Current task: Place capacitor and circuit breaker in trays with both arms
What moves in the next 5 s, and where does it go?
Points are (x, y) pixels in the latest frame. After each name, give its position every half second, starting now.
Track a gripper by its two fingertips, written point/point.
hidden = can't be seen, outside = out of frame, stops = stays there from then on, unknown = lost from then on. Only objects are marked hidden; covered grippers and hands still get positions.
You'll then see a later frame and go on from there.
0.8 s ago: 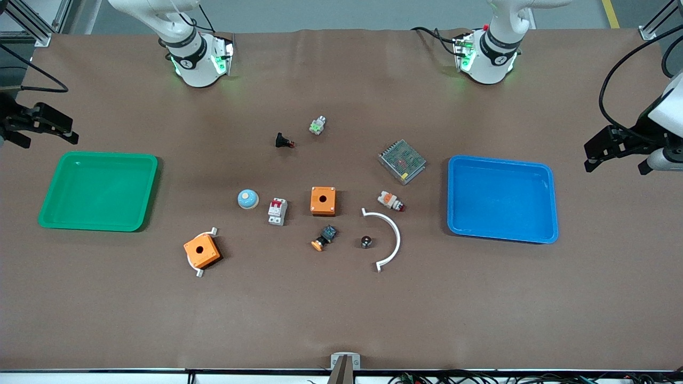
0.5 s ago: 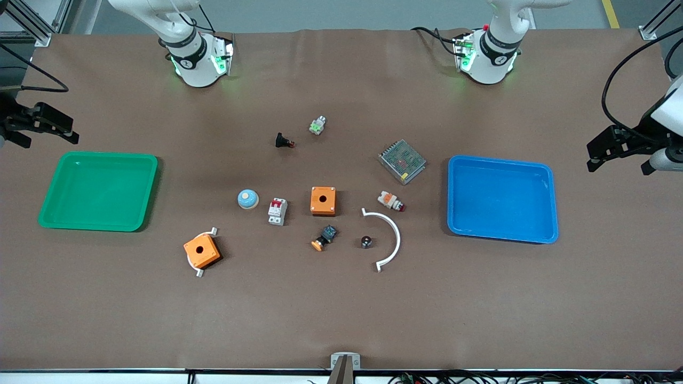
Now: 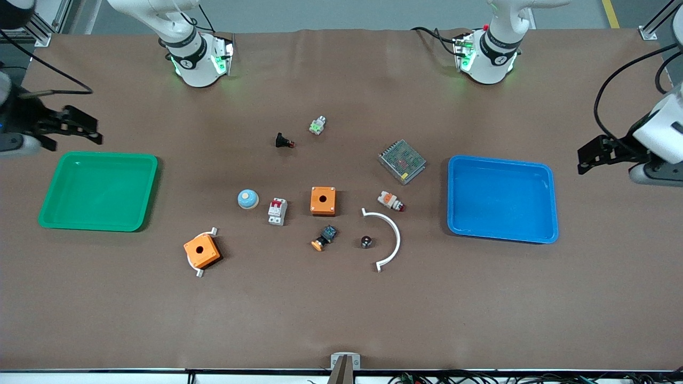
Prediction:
white circuit breaker with red switches: (277, 211) (277, 211) (277, 211) (277, 211) (277, 211) (274, 211) (227, 209) (180, 208) (136, 204) (102, 196) (94, 184)
robot's left gripper: (580, 172)/(627, 175) (511, 188)/(550, 191) (435, 217)/(468, 218) (387, 235)/(418, 234) (352, 241)/(381, 238) (350, 247)/(378, 244) (349, 248)/(375, 245) (357, 250)/(367, 249) (360, 253)/(363, 253) (351, 249)/(372, 247) (355, 242)/(371, 240)
robot's right gripper: (61, 148)/(103, 141) (156, 179)/(191, 173) (241, 196)/(273, 194) (258, 207)/(287, 207) (263, 212)/(287, 213) (270, 214)/(282, 214) (240, 211)/(254, 211) (167, 211)/(182, 209) (128, 203)/(144, 200) (85, 199)/(100, 196) (82, 188)/(95, 184)

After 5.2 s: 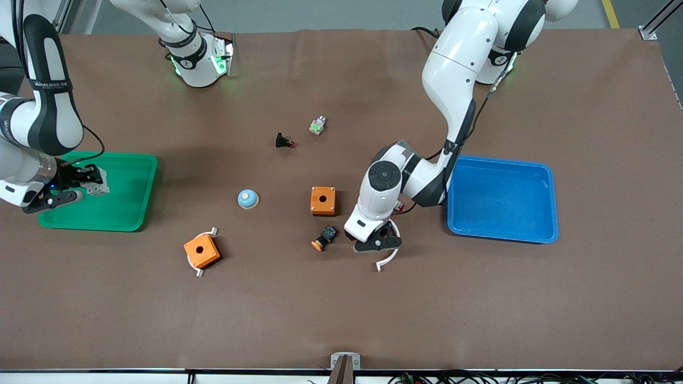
white circuit breaker with red switches: (96, 180) (107, 183) (114, 189) (120, 191) stops
robot's left gripper: (358, 242)/(369, 240) (375, 245)/(386, 243) (435, 234)/(447, 231) (495, 219)/(506, 217) (498, 210)/(508, 208) (491, 211)/(503, 209) (496, 226)/(525, 221) (525, 232)/(561, 227) (565, 218)/(609, 213) (613, 192)/(663, 188) (609, 173)/(657, 173)
robot's right gripper: (87, 185)/(100, 181) (101, 186)/(113, 182) (106, 192)/(118, 188) (112, 194)/(124, 190) (93, 195)/(120, 186) (74, 196)/(103, 184) (85, 184)/(119, 180) (80, 155)/(117, 155) (77, 136)/(117, 138) (67, 133)/(108, 134) (64, 133)/(106, 134)

